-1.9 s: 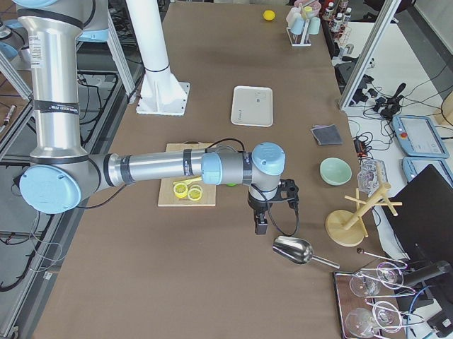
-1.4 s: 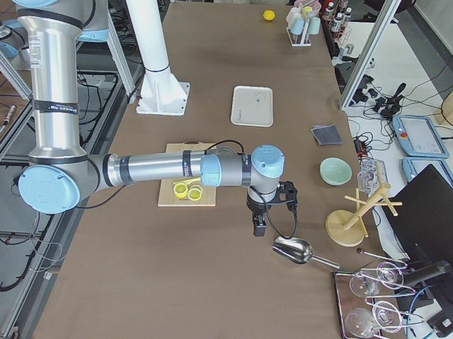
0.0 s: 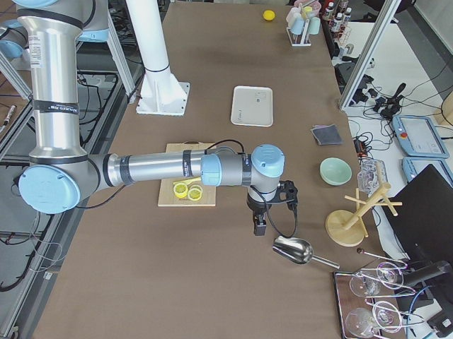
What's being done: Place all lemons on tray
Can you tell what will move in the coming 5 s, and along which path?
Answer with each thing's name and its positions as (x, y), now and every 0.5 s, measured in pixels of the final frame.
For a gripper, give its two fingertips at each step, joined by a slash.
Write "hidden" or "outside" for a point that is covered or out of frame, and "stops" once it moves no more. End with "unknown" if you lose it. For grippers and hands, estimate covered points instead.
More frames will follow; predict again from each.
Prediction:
robot's left gripper: outside outside outside outside outside outside/(262, 4) (264, 2)/(261, 8) (267, 0)/(264, 7) outside/(268, 5) outside/(270, 2) outside
robot's right gripper: (254, 208)/(257, 232) (254, 207)/(257, 231) (255, 207)/(258, 231) (256, 205)/(259, 229) (268, 183)/(275, 204) (266, 161)/(274, 180) (257, 157)/(262, 175) (245, 165)/(248, 182) (234, 169)/(237, 186) (227, 174)/(230, 189) (228, 173)/(230, 183)

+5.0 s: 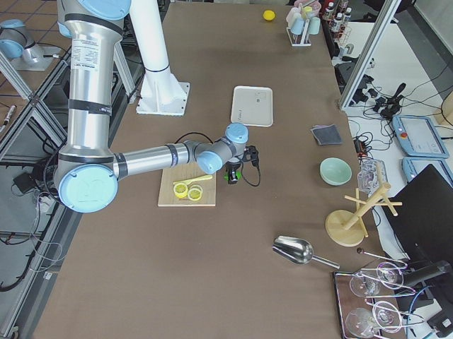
green lime: (232, 177) (243, 162) (251, 140) (260, 118) (261, 112) (261, 108) (261, 106) (260, 103) (258, 100) stops
yellow lemon: (269, 15) (269, 15) (269, 15) (269, 15) (269, 15) (269, 15) (269, 15) (271, 14) (275, 13) (279, 9) (281, 9)
robot's left gripper: outside outside outside/(267, 2) outside/(265, 4) outside/(268, 6) (271, 5)/(267, 12) (269, 8)/(265, 15) (269, 10)/(265, 17) (275, 9)/(273, 14) (284, 1)/(282, 7) (279, 3)/(278, 8)
robot's right gripper: (228, 172)/(230, 182) (239, 157)/(241, 168) (251, 132)/(252, 142) (256, 114)/(257, 124) (258, 108)/(259, 118) (258, 105)/(259, 115) (258, 104)/(259, 114) (255, 100)/(257, 109) (255, 97)/(256, 107) stops

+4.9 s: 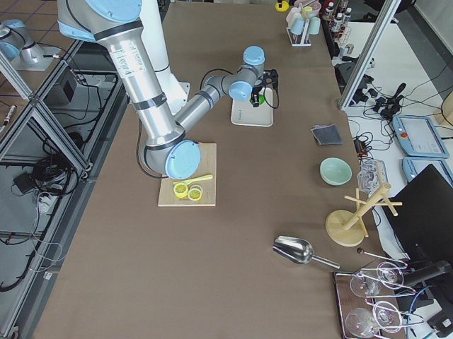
green lime: (257, 100) (256, 102) (255, 104) (253, 106) (251, 110) (250, 111) (250, 111) (250, 111) hidden hidden hidden
yellow lemon: (282, 6) (276, 23) (271, 40) (266, 55) (264, 68) hidden hidden hidden (253, 93) stops
robot's left gripper: (281, 2)/(279, 7) (268, 8)/(267, 11) (266, 29)/(266, 32) (262, 55)/(263, 59) (259, 67)/(260, 71) (253, 78)/(254, 83) (250, 87)/(250, 92) (265, 70)/(265, 77) (274, 39)/(272, 46) (268, 17)/(266, 25) outside
robot's right gripper: (253, 97)/(255, 106) (253, 96)/(255, 106) (252, 98)/(253, 107) (250, 104)/(251, 113) (247, 107)/(248, 115) (251, 101)/(252, 114) (261, 91)/(261, 106) (272, 102)/(274, 118) (272, 135)/(276, 152) (271, 157)/(274, 175) (260, 187)/(264, 209)

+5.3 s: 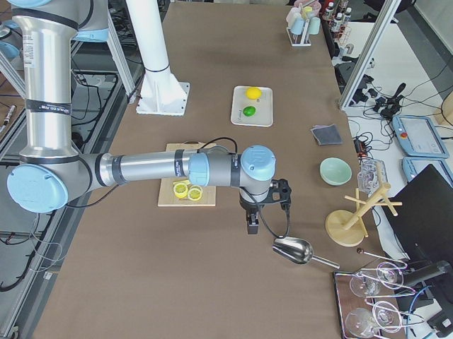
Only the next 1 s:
robot's right gripper: (248, 204)/(250, 229) (241, 208)/(241, 233) (241, 208)/(241, 233)

